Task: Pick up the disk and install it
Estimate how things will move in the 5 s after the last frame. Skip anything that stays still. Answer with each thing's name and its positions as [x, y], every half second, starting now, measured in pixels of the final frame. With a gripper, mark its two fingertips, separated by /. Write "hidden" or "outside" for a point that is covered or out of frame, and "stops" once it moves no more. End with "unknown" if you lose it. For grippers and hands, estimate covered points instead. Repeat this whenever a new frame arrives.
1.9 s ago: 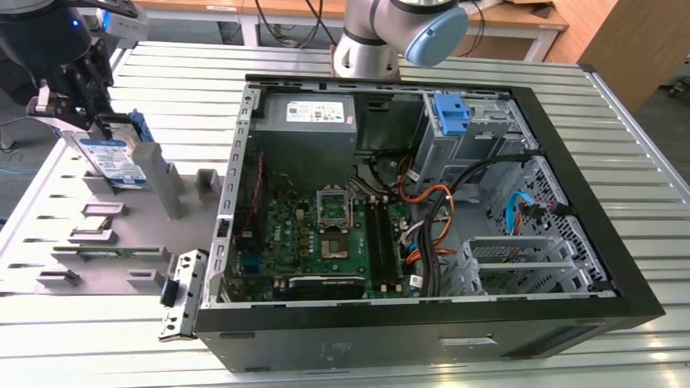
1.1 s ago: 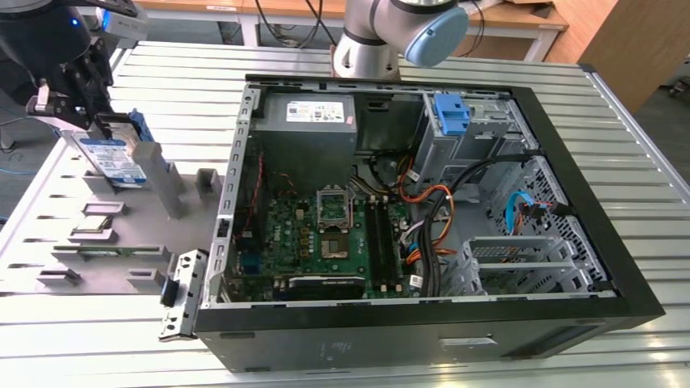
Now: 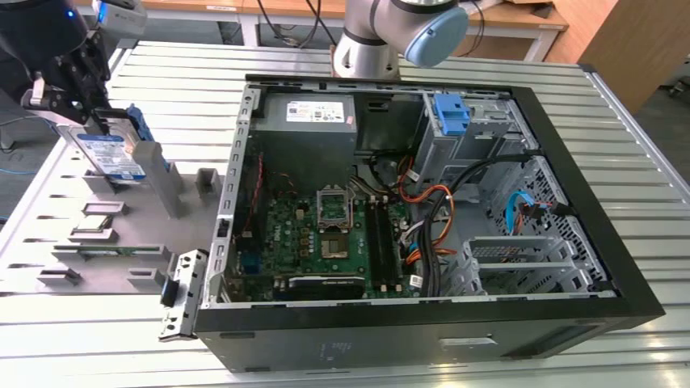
hard disk in blue caddy: [112, 148] [111, 146] [111, 145] [110, 144] [109, 143] [108, 141] [106, 139] [105, 138] [104, 136] stops
gripper: [107, 119]/[99, 133] [106, 118]/[99, 132] [106, 118]/[99, 132] [104, 114]/[97, 129] [104, 114]/[96, 128] [102, 111]/[94, 125] [100, 108]/[93, 122] [100, 107]/[92, 122] [99, 106]/[91, 120] stops

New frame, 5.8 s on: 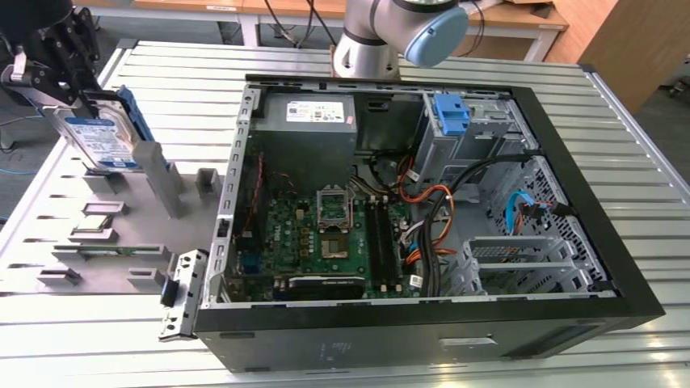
hard disk in blue caddy: [102, 133] [100, 129] [97, 124] [94, 120] [94, 119] [91, 115] [88, 108] [82, 97] [79, 90] [76, 85] [75, 84]
gripper: [96, 102]/[88, 116] [94, 98]/[86, 112] [89, 90]/[81, 104] [86, 85]/[78, 99] [86, 85]/[77, 99] [84, 81]/[75, 95] [78, 72]/[69, 86] [72, 61]/[62, 76] [64, 48]/[54, 62] stops

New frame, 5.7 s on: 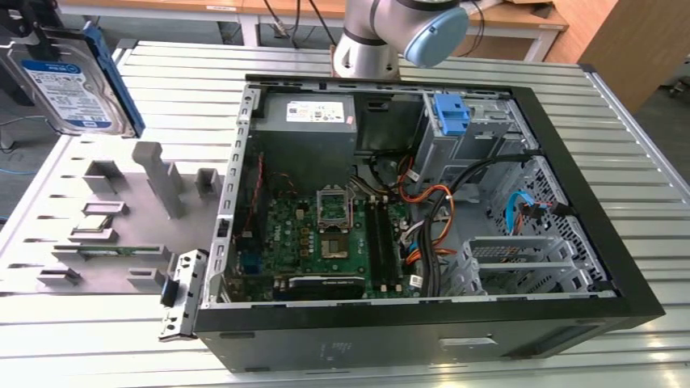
hard disk in blue caddy: [73, 83] [70, 78] [68, 73] [67, 71] [67, 70] [63, 65] [58, 56] [53, 45] [48, 36] [45, 31] [49, 30]
gripper: [59, 44]/[48, 59] [55, 37]/[44, 51] [51, 30]/[40, 45] [51, 30]/[40, 45] [50, 29]/[39, 44] [46, 23]/[34, 37] [40, 12]/[28, 26] outside/[19, 12] outside stops

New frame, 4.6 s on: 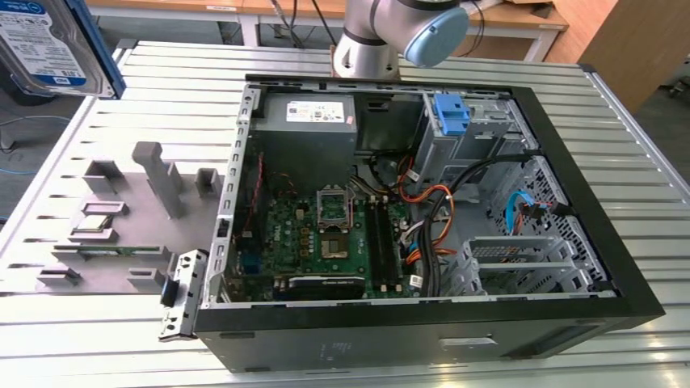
hard disk in blue caddy: [44, 30] [50, 30] [57, 31] [68, 32] [78, 33] stops

